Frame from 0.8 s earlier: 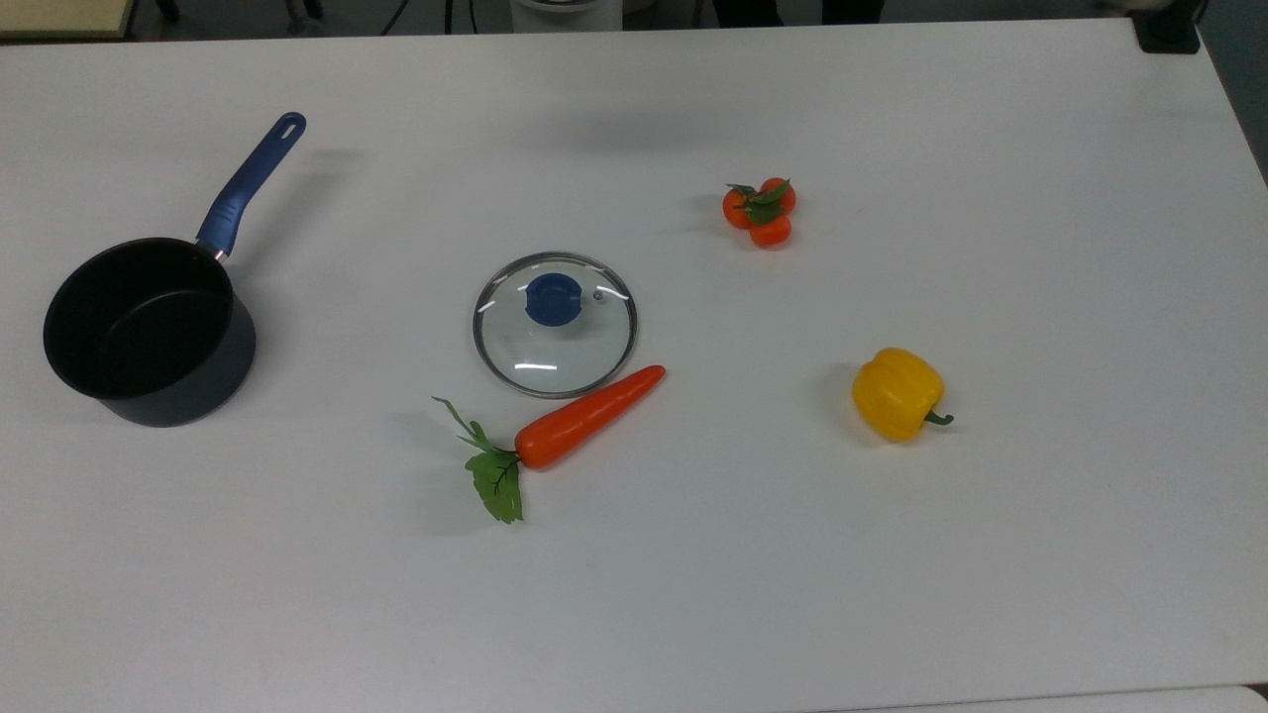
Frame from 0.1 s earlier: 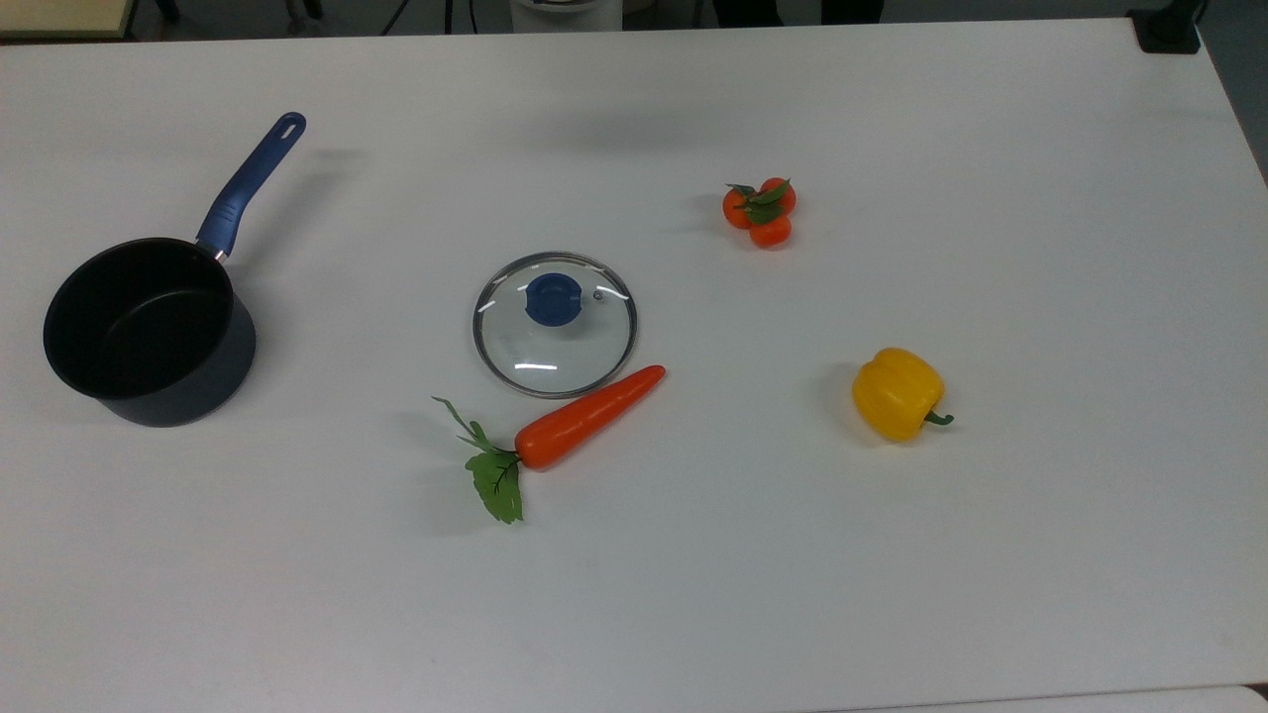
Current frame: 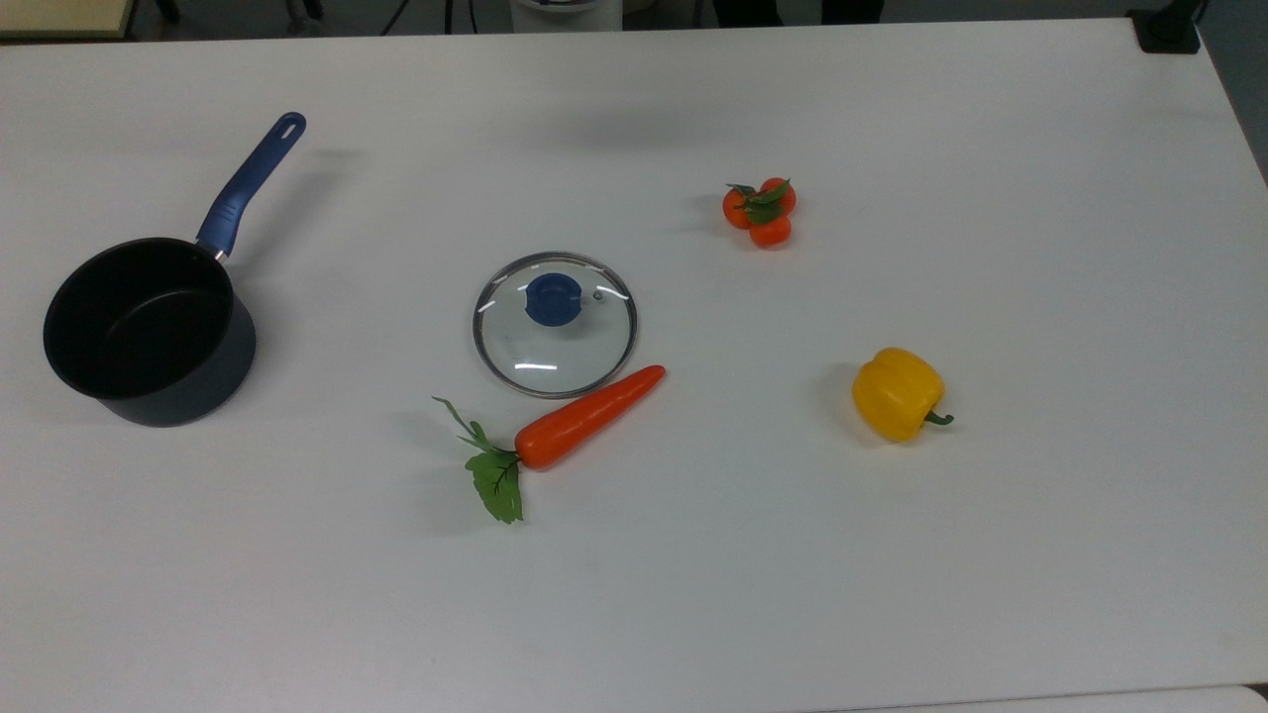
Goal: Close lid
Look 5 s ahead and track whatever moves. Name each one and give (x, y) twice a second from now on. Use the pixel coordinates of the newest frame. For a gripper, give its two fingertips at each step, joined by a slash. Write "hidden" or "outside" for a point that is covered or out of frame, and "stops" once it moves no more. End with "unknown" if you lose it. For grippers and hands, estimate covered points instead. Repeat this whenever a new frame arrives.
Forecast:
glass lid with blue knob: (555, 323) (555, 323) (555, 323) (555, 323) (555, 323) (555, 323) (553, 325) (543, 322) (457, 299) (294, 266) (176, 267)
gripper: outside (460, 65)/(559, 66) (483, 159)/(574, 155) (487, 262)/(573, 258) (497, 288)/(583, 282) (516, 302)/(592, 296) (527, 308)/(583, 303) (523, 308)/(580, 307) (432, 268)/(493, 277) (250, 230)/(308, 250) (139, 221)/(194, 245)

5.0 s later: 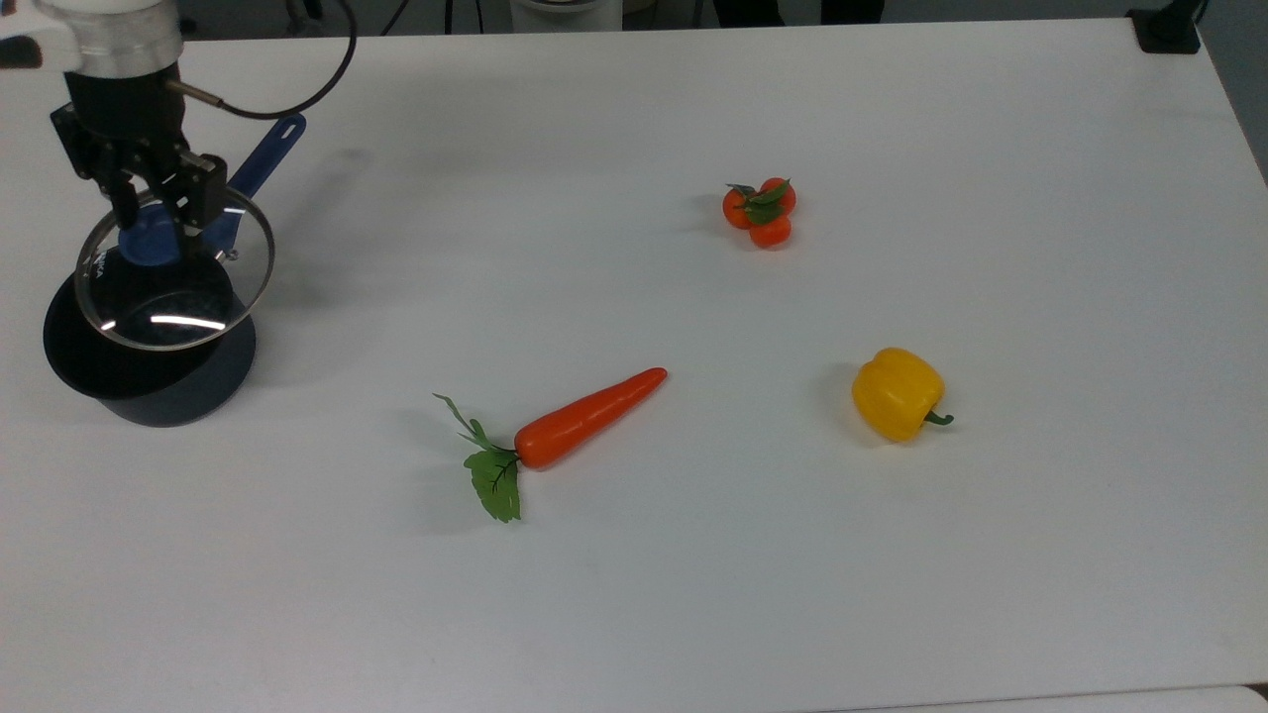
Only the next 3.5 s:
glass lid with blue knob: (174, 267) (134, 306) (131, 319) (134, 320) stops
gripper: (137, 222)/(192, 246) (90, 266)/(141, 292) (90, 280)/(140, 306) (91, 282)/(141, 308) (98, 276)/(148, 302) (85, 263)/(159, 301) (120, 259)/(208, 295) (348, 146)/(455, 168)

